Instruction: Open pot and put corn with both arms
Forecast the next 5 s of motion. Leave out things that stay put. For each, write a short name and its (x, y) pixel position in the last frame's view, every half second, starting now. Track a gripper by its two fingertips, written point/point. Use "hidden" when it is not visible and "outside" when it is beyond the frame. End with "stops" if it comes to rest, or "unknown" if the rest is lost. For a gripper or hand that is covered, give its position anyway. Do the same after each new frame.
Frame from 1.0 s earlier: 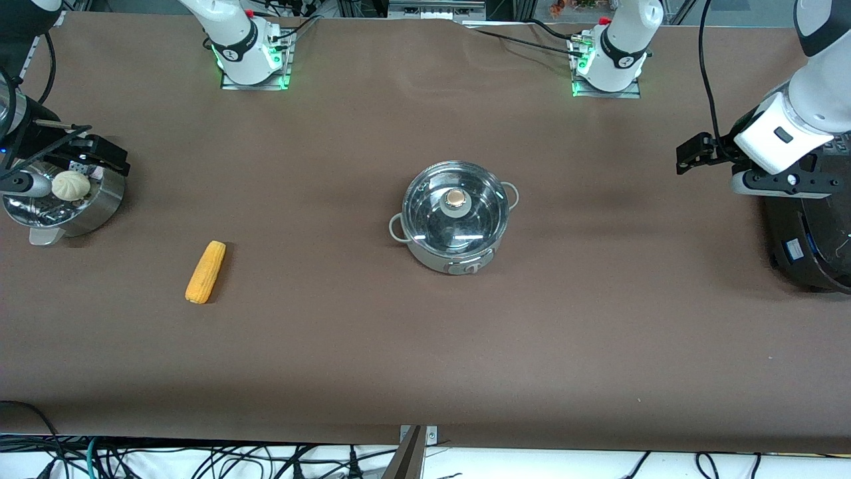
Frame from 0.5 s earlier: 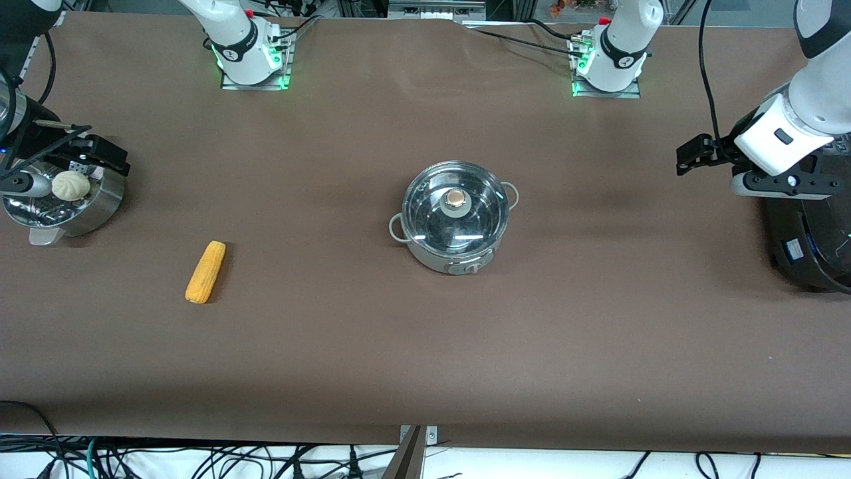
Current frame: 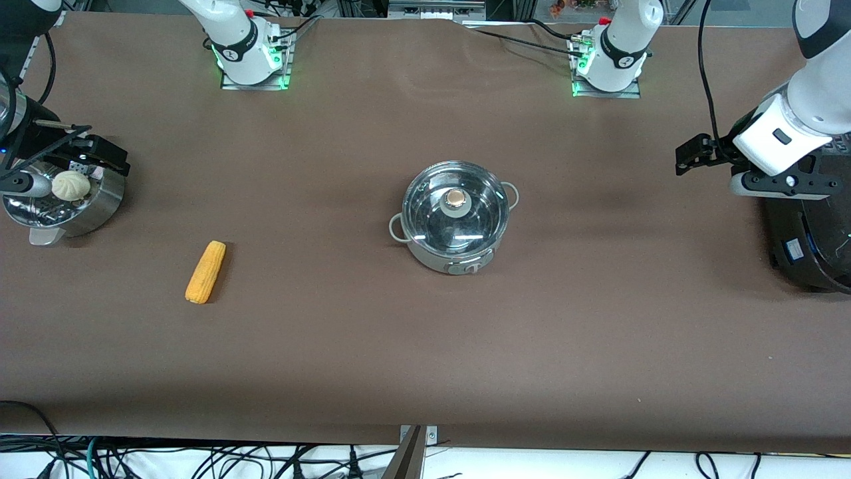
yellow corn cob: (205, 271) (205, 271) (205, 271) (205, 271) (205, 271) (205, 271) (218, 248) (281, 216) (428, 208) (453, 216) (453, 223)
glass pot lid with knob: (455, 208) (455, 208) (455, 208) (455, 208) (455, 208) (455, 208) (494, 208) (561, 215) (621, 235) (615, 238) (610, 238)
robot's left gripper: (679, 170)/(730, 173) (675, 168)/(726, 171) (604, 164)/(653, 168) (468, 209)/(512, 204) (433, 217)/(472, 212) (439, 207)/(466, 204) (450, 203)/(471, 202) (585, 206)/(610, 207) (632, 233)/(652, 235) (619, 223)/(653, 230) (679, 155)/(734, 166)
robot's right gripper: (71, 165)/(125, 171) (71, 165)/(125, 171) (85, 179)/(137, 185) (157, 257)/(197, 261) (182, 268)/(216, 272) (194, 268)/(223, 272) (190, 248)/(208, 249) (288, 211)/(300, 212) (441, 199)/(444, 199) (460, 214)/(465, 215) (437, 207)/(467, 211)

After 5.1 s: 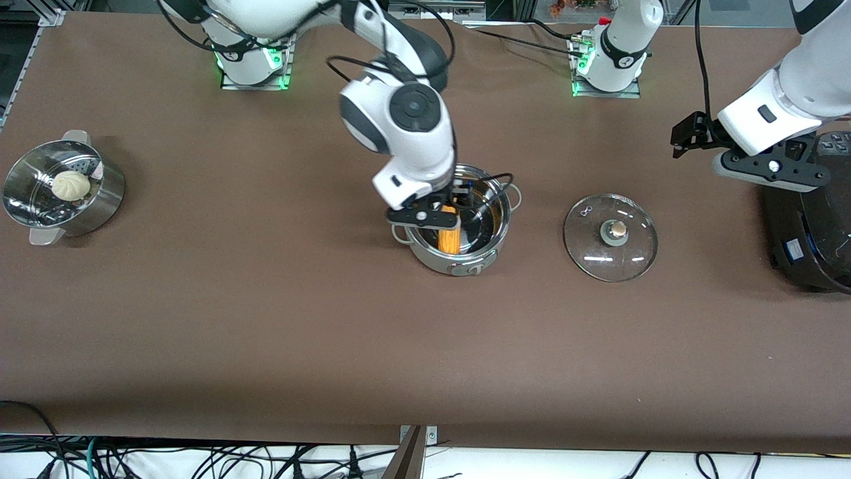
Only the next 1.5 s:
robot's right gripper: (414, 207)/(454, 211) (220, 220)/(271, 224) (91, 227)/(142, 230) (76, 193)/(128, 199)

